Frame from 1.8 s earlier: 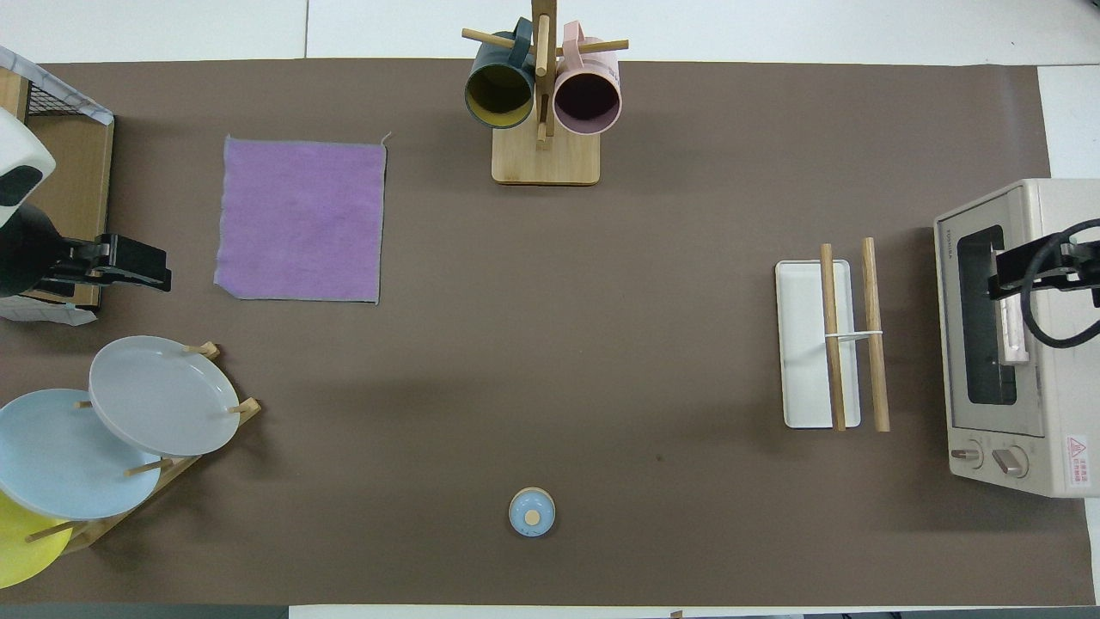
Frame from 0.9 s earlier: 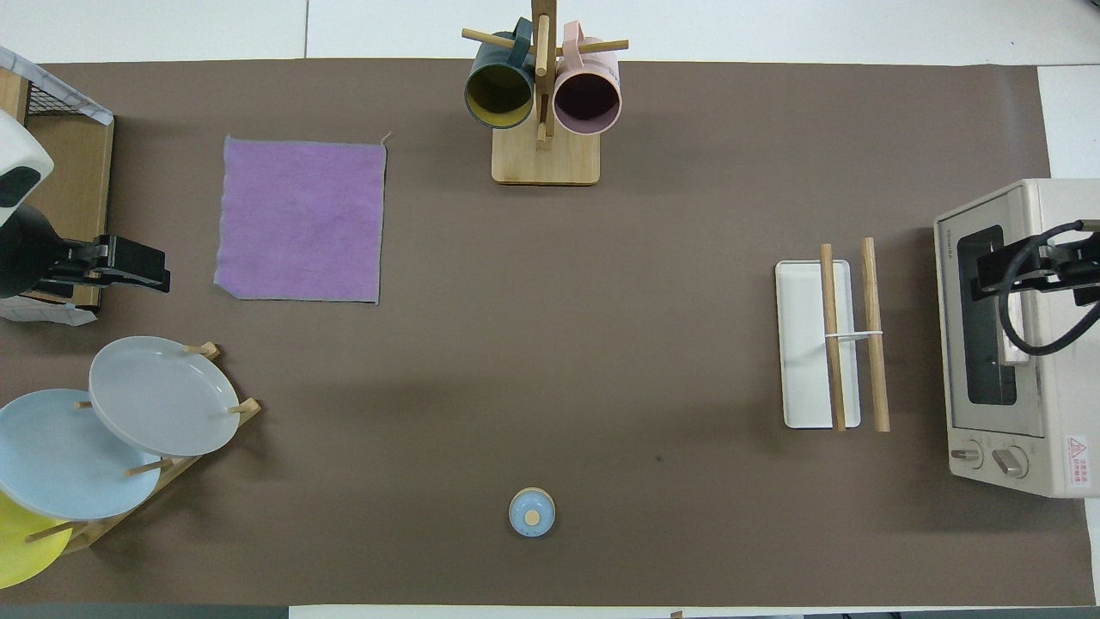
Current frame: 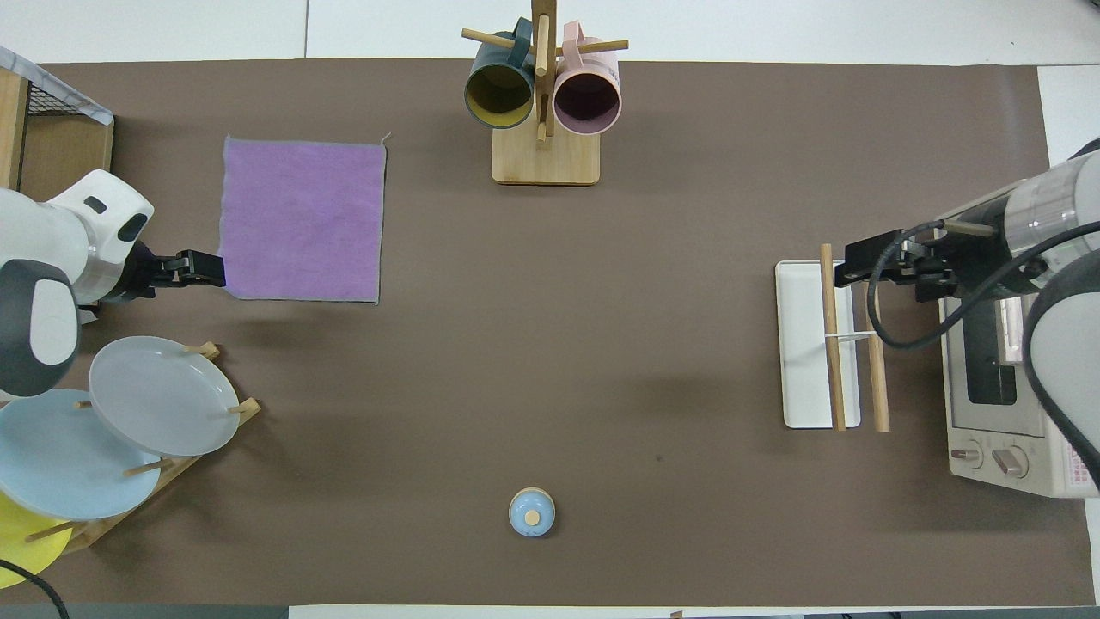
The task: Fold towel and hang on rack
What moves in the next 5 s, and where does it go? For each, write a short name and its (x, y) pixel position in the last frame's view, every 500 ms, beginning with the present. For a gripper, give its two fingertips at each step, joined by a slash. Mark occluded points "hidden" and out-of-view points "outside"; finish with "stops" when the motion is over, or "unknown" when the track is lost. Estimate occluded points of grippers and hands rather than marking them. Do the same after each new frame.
purple and grey towel: (302, 220) (302, 220) (302, 220) (302, 220) (302, 220) (301, 220) (313, 224) (337, 230) (350, 234) stops
robot's left gripper: (219, 276)/(154, 288) (240, 270)/(191, 289) (240, 270)/(204, 285) (234, 274)/(209, 285) (222, 281)/(220, 282) (218, 272)/(217, 272) (276, 251)/(275, 250) (356, 299)/(352, 297) (348, 286)/(293, 275) (320, 257)/(269, 260) (334, 263)/(294, 266)
robot's right gripper: (912, 290)/(836, 276) (815, 300)/(748, 278) (778, 307)/(718, 276) (720, 312)/(666, 272) (715, 317)/(662, 277) (715, 317)/(662, 277) (715, 317)/(662, 277) (715, 315)/(662, 276) (711, 314)/(658, 272) (659, 317)/(612, 265) (635, 322)/(597, 262)

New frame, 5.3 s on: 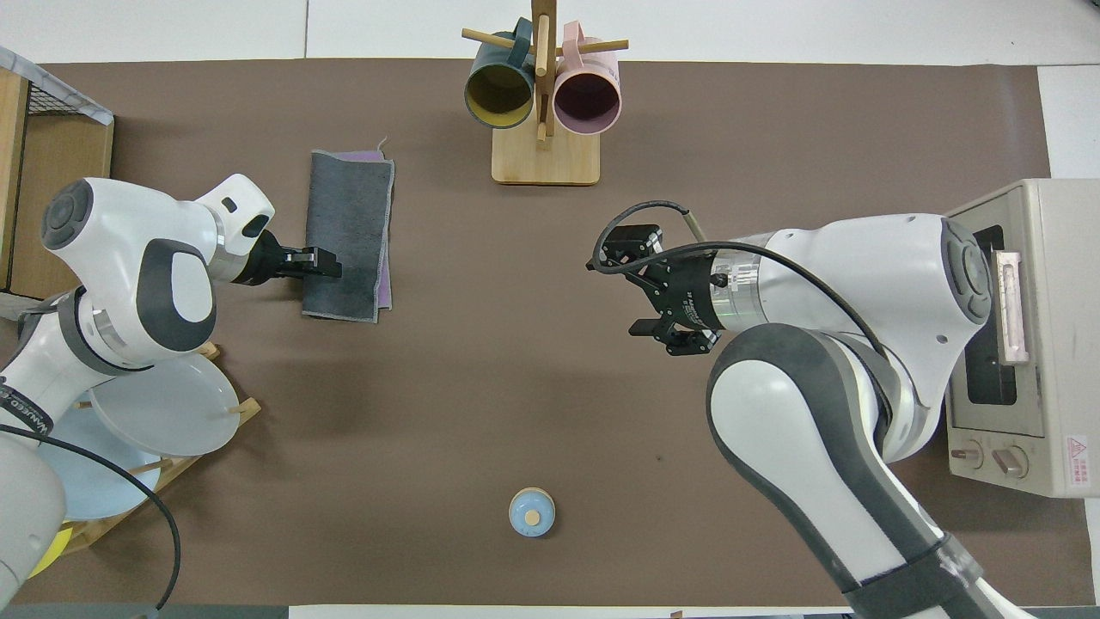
purple and grey towel: (349, 236) (350, 235) (345, 233) (330, 241) (386, 258) (406, 282) (429, 286) (433, 282) (430, 283) (428, 285) (446, 306)
robot's left gripper: (336, 267)/(304, 270) (327, 273)/(321, 273) (315, 260)/(314, 260) (318, 232)/(317, 233) (368, 240)/(368, 241) (395, 246)/(395, 247) (415, 255)/(415, 257) (415, 252)/(415, 254) (415, 252)/(415, 253) (415, 252)/(415, 254) (422, 245)/(425, 272)
robot's right gripper: (632, 324)/(593, 264) (626, 325)/(591, 262) (615, 327)/(587, 257) (583, 331)/(568, 254) (519, 340)/(517, 259) (480, 347)/(476, 268) (461, 310)/(461, 227) (452, 311)/(452, 232) (439, 290)/(439, 232) (435, 261)/(435, 259) (434, 282)/(434, 280)

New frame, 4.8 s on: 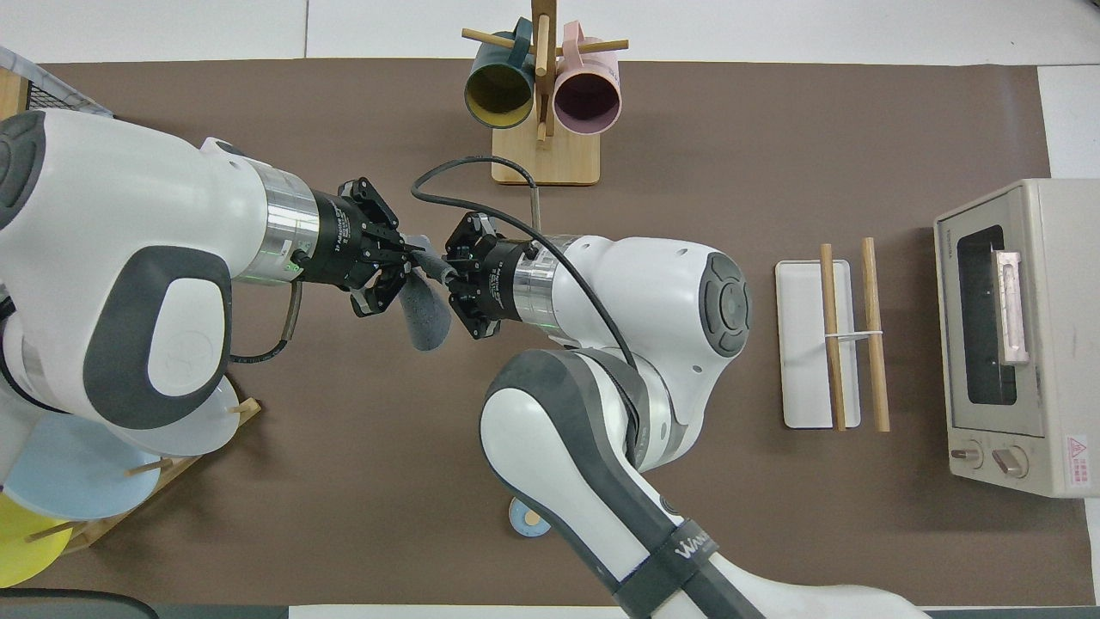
purple and grey towel: (428, 287) (474, 335) (569, 352) (731, 340) (844, 331) (856, 331) (860, 332) (846, 332) stops
robot's left gripper: (417, 253)/(418, 258) (405, 219)/(399, 287) (318, 205)/(282, 274) (251, 215)/(185, 255) (169, 275)/(85, 284) (157, 300)/(68, 305) (120, 275)/(22, 278) (125, 276)/(28, 279) stops
robot's right gripper: (433, 270)/(433, 268) (488, 317)/(486, 315) (616, 338)/(615, 337) (770, 316)/(768, 315) (892, 316)/(890, 315) (943, 338)/(941, 338) (936, 343)/(930, 343) (965, 335)/(909, 338) (1019, 299)/(935, 305) outside/(1011, 288) outside/(1010, 284)

